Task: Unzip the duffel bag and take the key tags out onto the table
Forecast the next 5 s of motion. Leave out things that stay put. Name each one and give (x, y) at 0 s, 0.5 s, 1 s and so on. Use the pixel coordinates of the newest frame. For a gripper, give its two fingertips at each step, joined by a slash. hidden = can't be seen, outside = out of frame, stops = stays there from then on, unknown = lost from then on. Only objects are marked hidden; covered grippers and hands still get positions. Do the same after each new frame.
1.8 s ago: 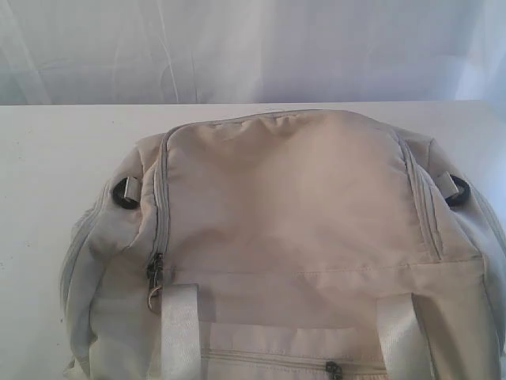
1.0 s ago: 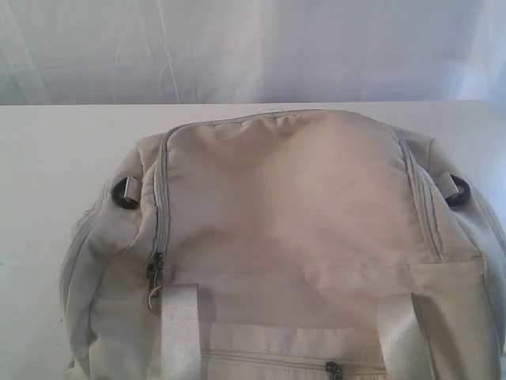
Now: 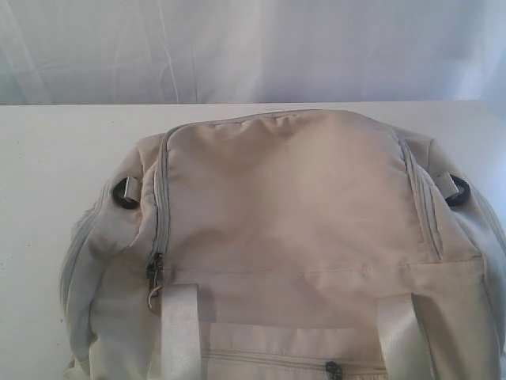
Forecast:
beige duffel bag: (285, 257) (285, 257) (285, 257) (285, 257) (285, 257) (241, 260) (226, 261) (228, 260) stops
robot's left gripper: outside outside outside (61, 240)/(70, 242) (64, 253)/(105, 257) (28, 256)/(36, 256) (26, 258)/(34, 258) (28, 243)/(36, 243) (30, 229)/(38, 229) (36, 215)/(43, 215) (42, 215)/(49, 215)
robot's right gripper: outside outside outside (494, 252)/(494, 252) (483, 248)/(483, 248) (478, 243)/(478, 243) (391, 215)/(391, 215) (205, 198)/(205, 198) (85, 267)/(98, 260) (63, 288)/(103, 264) (73, 279)/(106, 260)

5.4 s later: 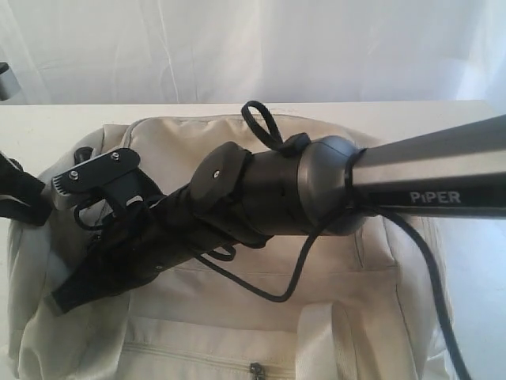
robot's right gripper: (76, 285)/(87, 278) (87, 300)/(89, 298) (100, 310)/(102, 309) (107, 310)/(109, 309) (101, 314)/(116, 300) (97, 305)/(113, 292) (104, 313)/(105, 312) (119, 271)/(120, 270) (125, 184)/(126, 184) (128, 157)/(129, 157) (135, 122)/(136, 121)

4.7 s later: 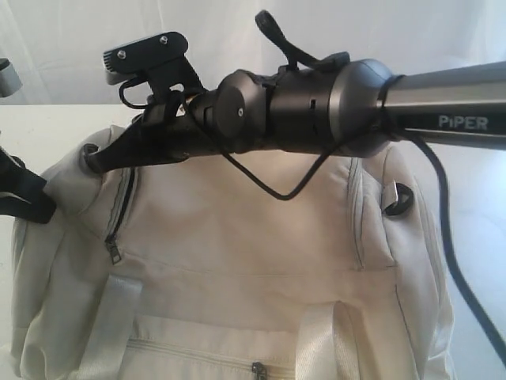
robot's left gripper: (46, 213)/(54, 213) (46, 212)/(54, 212) (48, 209)/(56, 210) (42, 209)/(61, 212) (83, 156)/(114, 166) (106, 168)/(137, 174) (125, 172)/(127, 172) (116, 171)/(151, 176) (139, 184)/(146, 185) (107, 170)/(113, 171) (102, 171)/(108, 172)
robot's right gripper: (134, 143)/(135, 143) (143, 120)/(144, 119) (166, 114)/(167, 113) (167, 116)/(168, 115) (146, 121)/(147, 121) (135, 107)/(135, 107) (135, 109)/(135, 108) (135, 109)/(135, 108) (135, 109)/(135, 108) (136, 98)/(137, 98) (165, 97)/(166, 97)

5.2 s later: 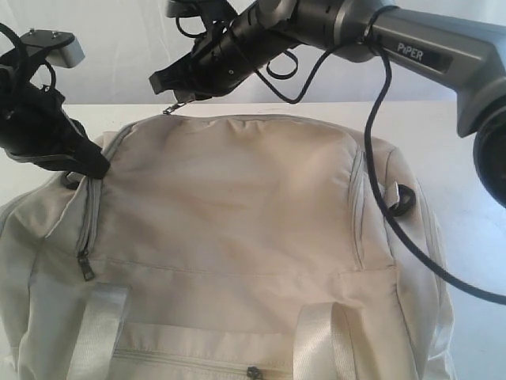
robot's left gripper: (102, 171)/(108, 172) (101, 173)/(107, 175) (101, 175)/(106, 176) (101, 175)/(107, 177) (102, 176)/(107, 177) (104, 175)/(110, 176) (89, 146)/(123, 156) (203, 87)/(225, 103) (291, 107)/(306, 137) (288, 129)/(294, 143) (266, 125)/(267, 128)
robot's right gripper: (179, 99)/(180, 98) (202, 105)/(203, 105) (239, 114)/(239, 114) (282, 105)/(283, 105) (332, 89)/(333, 89) (365, 97)/(366, 96) (343, 107)/(344, 107) (331, 109)/(332, 109) (330, 113)/(330, 112) (330, 112)/(330, 112) (331, 126)/(332, 125)

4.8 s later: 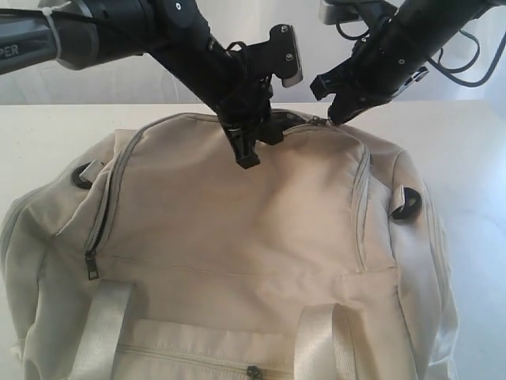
robot's left gripper: (284, 137)/(285, 140) (249, 128)/(250, 130) (246, 119)/(250, 127) (285, 96)/(300, 129) (293, 131)/(295, 137) (258, 128)/(261, 132) (252, 140)/(257, 147) (257, 126)/(275, 155) (297, 126)/(311, 160) (315, 119)/(329, 155) (321, 142)/(330, 163)
robot's right gripper: (330, 120)/(331, 120) (345, 112)/(346, 112) (354, 103)/(354, 103) (354, 103)/(354, 102) (353, 103)/(354, 102) (368, 113)/(369, 112) (380, 124)/(381, 124) (397, 125)/(398, 124) (398, 125)/(399, 125) (398, 130)/(399, 129) (396, 135)/(397, 134)

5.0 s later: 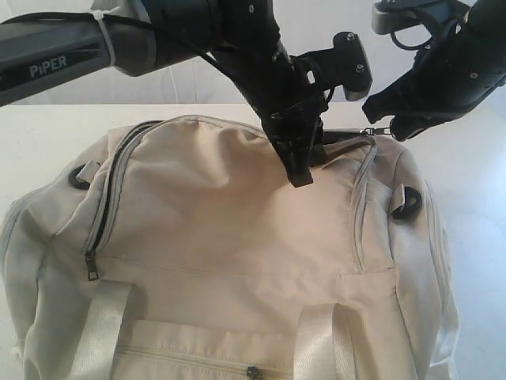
robot's left gripper: (322, 142)/(329, 161) (314, 119)/(316, 123) (263, 117)/(265, 121) (255, 117)/(258, 121) (258, 112)/(261, 115) (269, 117)/(272, 120) (268, 102)/(271, 106) (237, 111)/(240, 114) (244, 99)/(248, 102) (240, 119)/(243, 122) (239, 122)/(242, 125)
robot's right gripper: (396, 134)/(397, 134) (390, 129)/(391, 129) (376, 130)/(377, 130) (366, 153)/(367, 153) (372, 160)/(373, 160) (384, 165)/(385, 164) (377, 180)/(378, 180) (377, 164)/(378, 163) (393, 165)/(394, 164) (349, 141)/(349, 141) (283, 148)/(303, 127)

